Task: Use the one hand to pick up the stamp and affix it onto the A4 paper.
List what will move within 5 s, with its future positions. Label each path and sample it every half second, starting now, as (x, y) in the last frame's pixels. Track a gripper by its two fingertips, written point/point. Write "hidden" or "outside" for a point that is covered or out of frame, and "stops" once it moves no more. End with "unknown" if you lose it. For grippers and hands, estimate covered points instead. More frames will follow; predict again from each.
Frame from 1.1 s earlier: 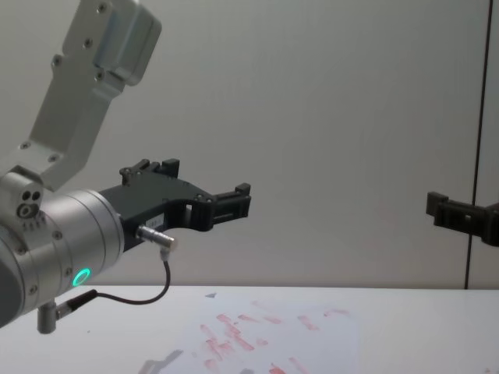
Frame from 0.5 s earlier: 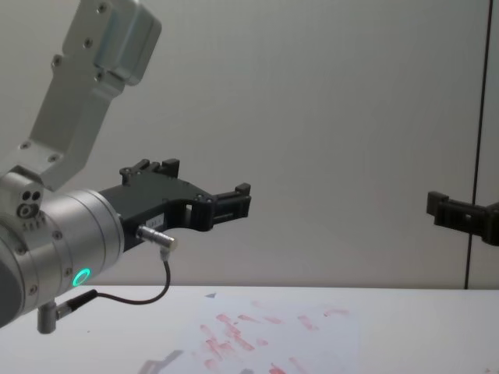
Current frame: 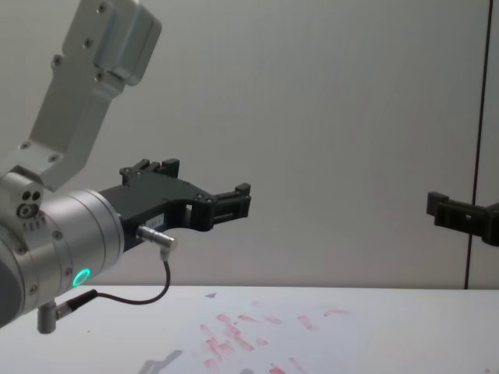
right gripper: (433, 203)/(497, 185) (449, 206)/(497, 189) (473, 212)/(497, 195) outside outside outside outside outside outside outside (370, 270)/(384, 263)

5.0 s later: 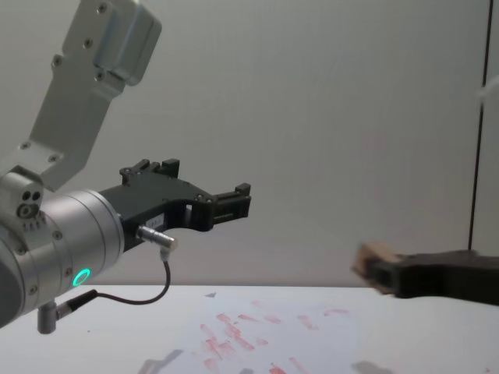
wooden stamp: (376, 267) (285, 310) (267, 364) (266, 370) (294, 322) (342, 244) (370, 196) hidden hidden hidden hidden
right gripper: (370, 270)/(384, 263) (278, 314)/(294, 305) (261, 370)/(280, 361) (260, 372)/(279, 367) (288, 325)/(306, 319) (336, 244)/(352, 239) (364, 196)/(379, 192) outside outside outside outside

